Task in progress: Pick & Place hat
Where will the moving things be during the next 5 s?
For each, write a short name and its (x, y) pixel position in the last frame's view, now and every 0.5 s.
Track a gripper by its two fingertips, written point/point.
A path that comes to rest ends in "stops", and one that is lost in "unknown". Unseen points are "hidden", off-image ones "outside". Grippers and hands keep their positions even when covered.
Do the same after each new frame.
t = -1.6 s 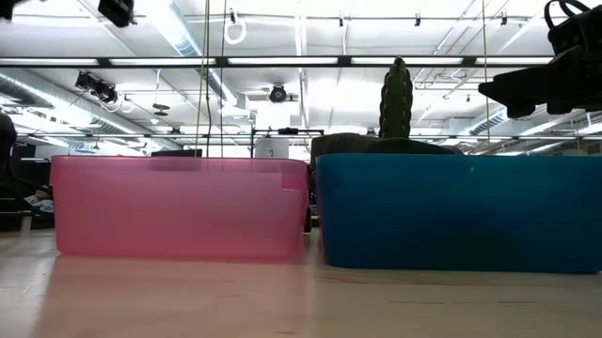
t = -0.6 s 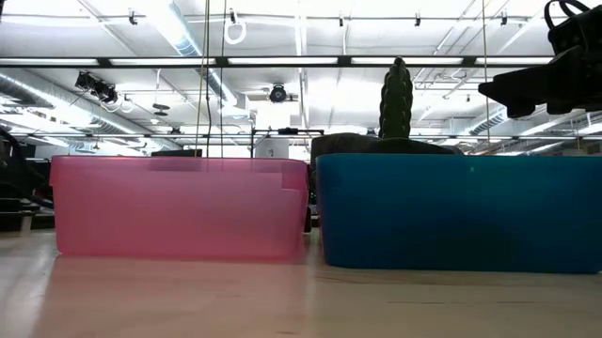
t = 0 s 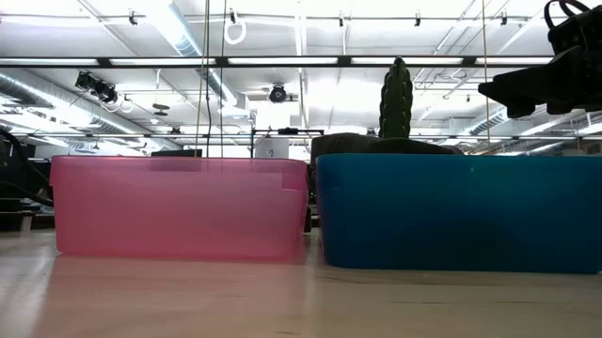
dark baseball cap: hidden hidden hidden hidden (99, 28) (224, 83) (200, 173) (186, 227) stops
pink plastic bin: (180, 207) (180, 207) (180, 207) (180, 207) (180, 207) (180, 207) (171, 207) (167, 207) stops
robot's left gripper: outside outside outside outside outside (203, 62)/(202, 61) (193, 144)/(191, 143) (191, 144)/(171, 135) (237, 126)/(225, 126) (260, 142)/(258, 143) (258, 178)/(257, 180)

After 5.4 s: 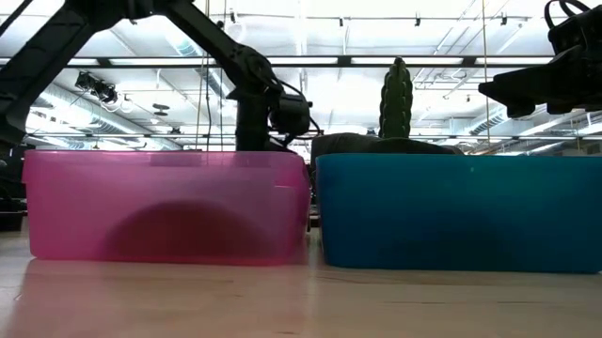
dark baseball cap: (186, 227) (186, 227) (186, 227) (186, 227) (181, 225) (172, 223) stops
blue denim hat: hidden hidden (201, 115) (199, 103) (214, 146) (217, 168) (217, 161) stops
robot's left gripper: (248, 203)/(248, 206) (229, 174)/(229, 175) (211, 109)/(211, 109) (211, 86)/(211, 86) (225, 163)/(225, 163) (223, 195)/(223, 195) (232, 138)/(230, 136) (263, 83)/(266, 68) (254, 75)/(253, 60) (240, 58)/(233, 42) (227, 27)/(219, 5)

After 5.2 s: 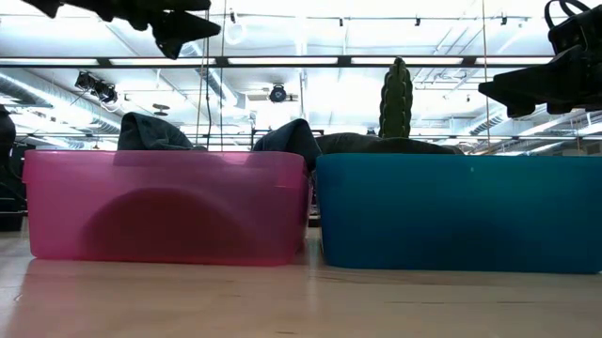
robot's left gripper: (218, 25)/(208, 2) (176, 23)/outside (159, 43)/(143, 21) (162, 85)/(146, 71) (163, 101)/(146, 91) stops

